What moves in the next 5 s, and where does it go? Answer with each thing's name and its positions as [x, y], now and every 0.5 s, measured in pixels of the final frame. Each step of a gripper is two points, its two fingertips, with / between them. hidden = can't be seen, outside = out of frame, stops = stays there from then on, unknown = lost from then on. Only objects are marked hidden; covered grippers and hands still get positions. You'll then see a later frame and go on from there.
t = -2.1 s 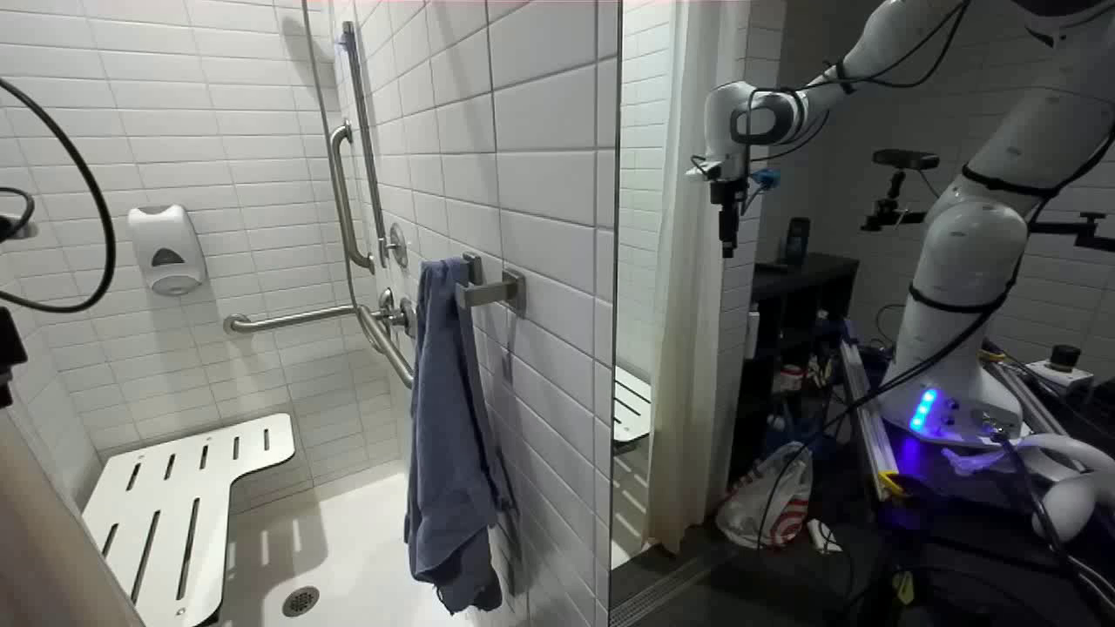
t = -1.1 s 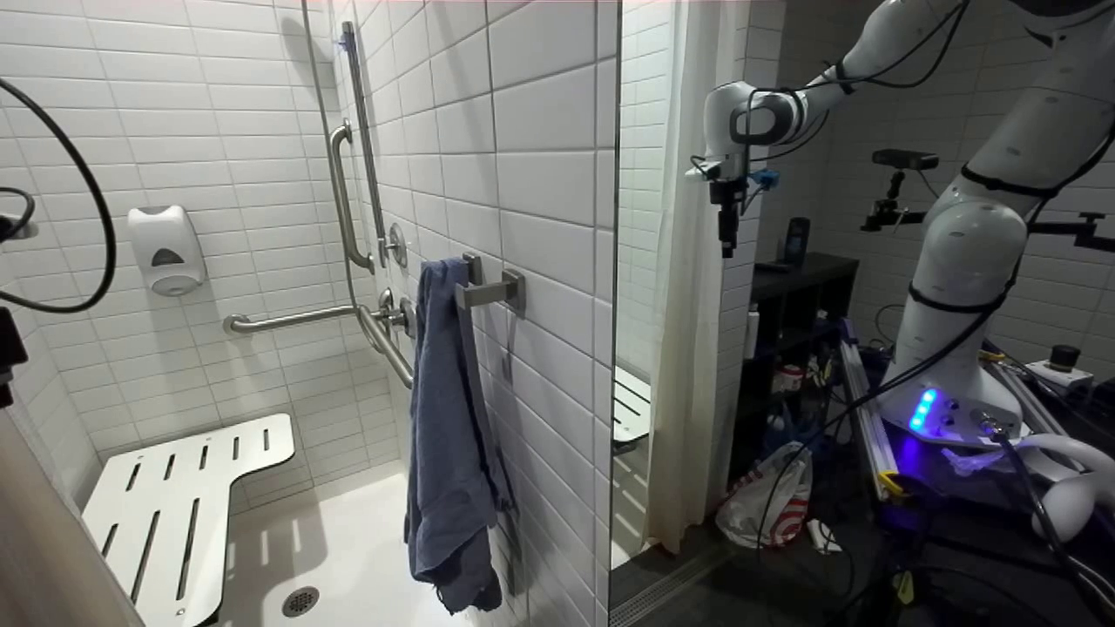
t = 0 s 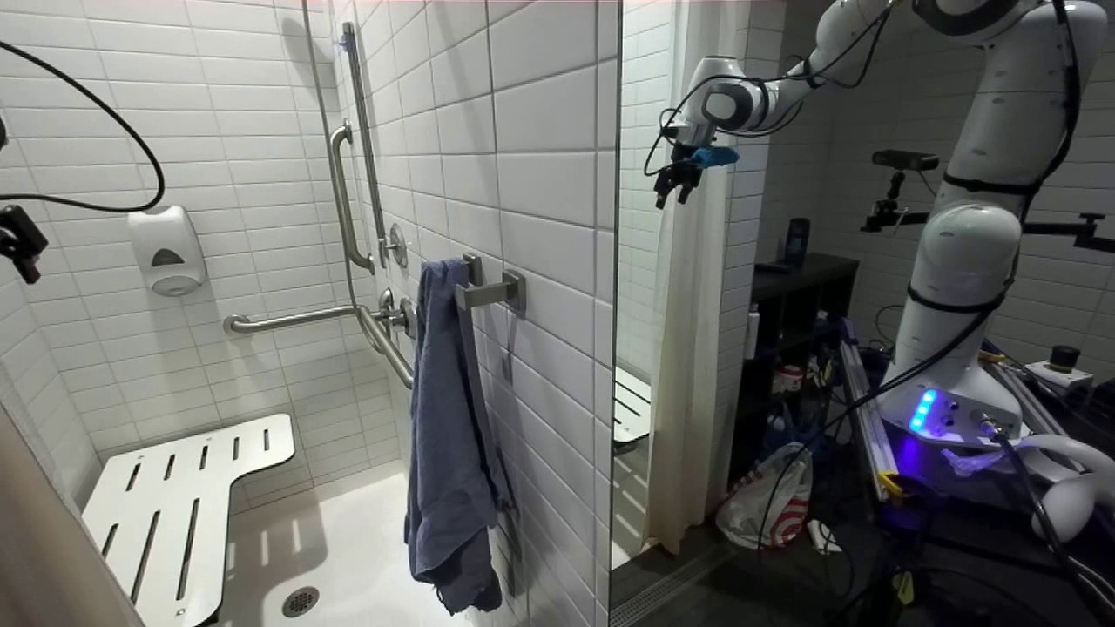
white shower curtain: [42, 543] [42, 543] [44, 540] [42, 541] [43, 541] [44, 540] [45, 519] [57, 498] [70, 470] [81, 456] [91, 442]
gripper: [31, 282]/outside [8, 259]/outside [14, 254]/outside outside outside outside outside [25, 295]/[24, 296] [71, 286]/[70, 286] [108, 281]/[107, 282] [133, 276]/[132, 276]

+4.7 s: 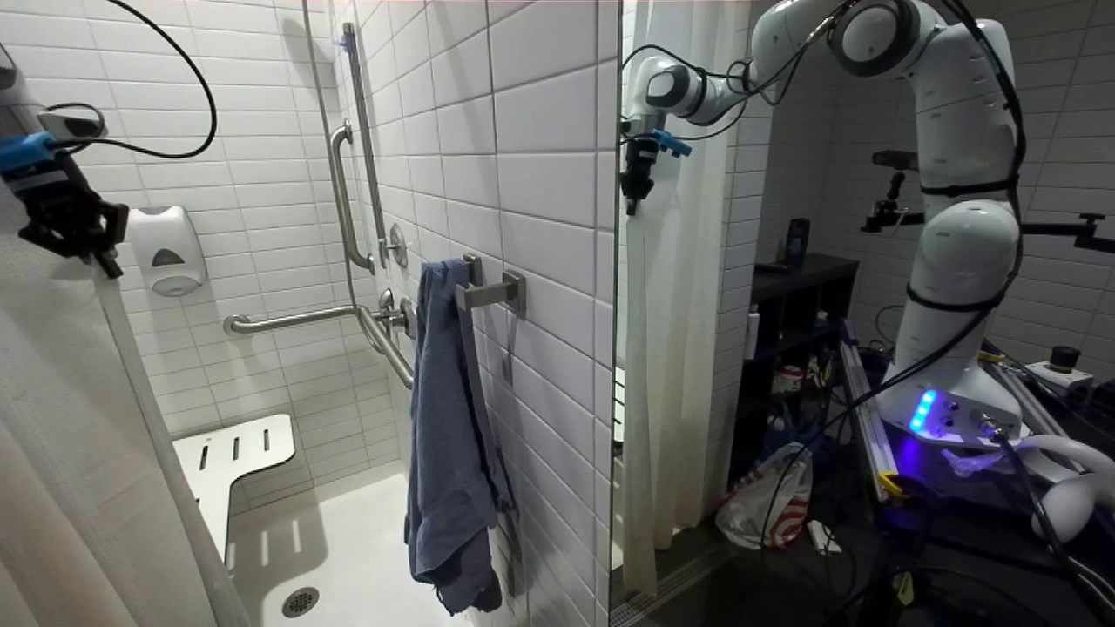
white shower curtain: [85, 451] [94, 437] [103, 423] [115, 402] [124, 392] [125, 392] [120, 392] stops
gripper: [116, 280]/[115, 280] [142, 274]/[141, 275] [173, 271]/[172, 272] [208, 268]/[206, 269] [221, 267]/[221, 268] [222, 268]/[221, 268] [215, 271]/[214, 271] [209, 272]/[208, 272] stops

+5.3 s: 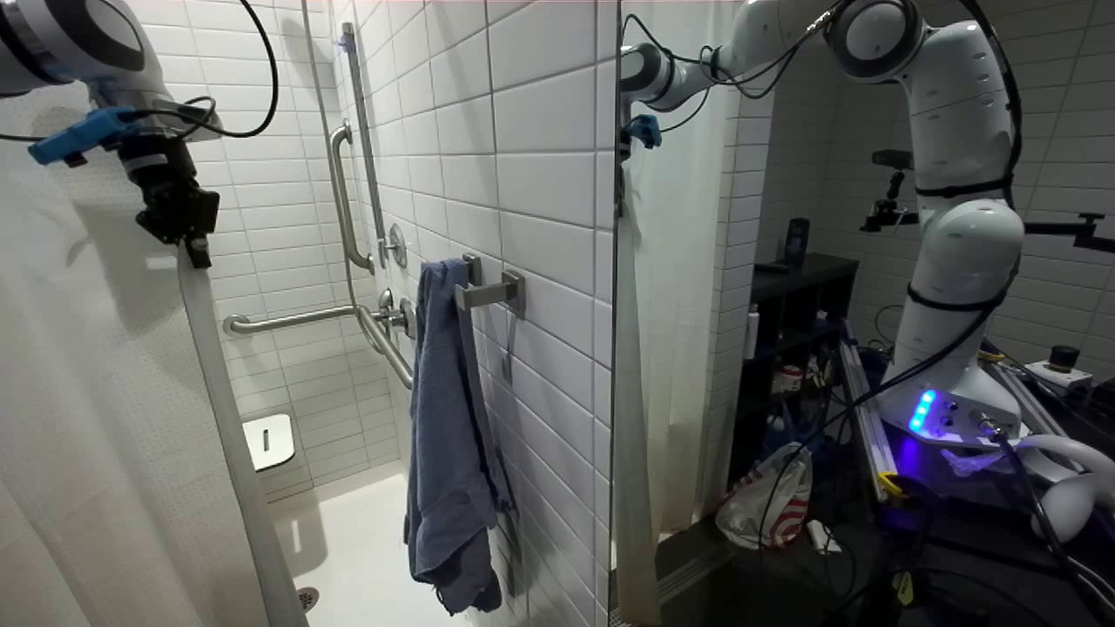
white shower curtain: [115, 392] [115, 392] [115, 392] [125, 382] [136, 371] [147, 360] [160, 351] [173, 341] [186, 332] stops
gripper: [203, 271]/[202, 271] [203, 271]/[202, 271] [203, 271]/[202, 271] [205, 270]/[205, 270] [237, 265]/[236, 265] [276, 259]/[275, 259] [324, 250]/[324, 250] [344, 246]/[344, 246] [363, 243]/[362, 243] [384, 236]/[383, 236] [393, 241]/[384, 243]

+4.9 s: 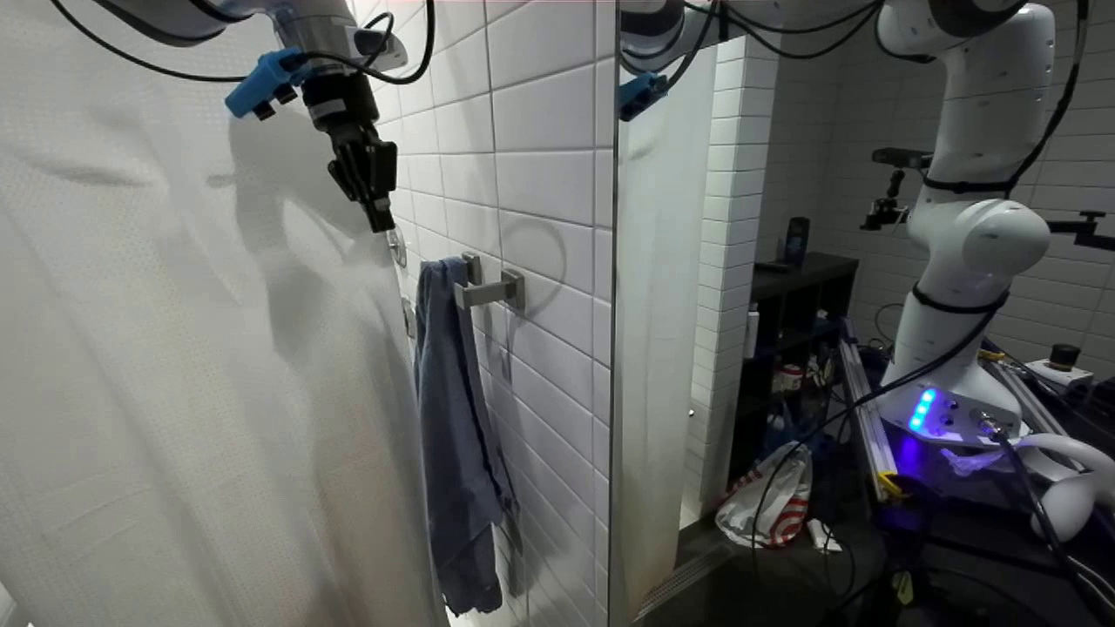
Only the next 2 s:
white shower curtain: [209, 327] [155, 331] [160, 337] stops
gripper: [388, 234]/[384, 235] [407, 255]/[382, 259] [322, 235]/[279, 241] [249, 240]/[190, 243] [127, 249]/[32, 248]

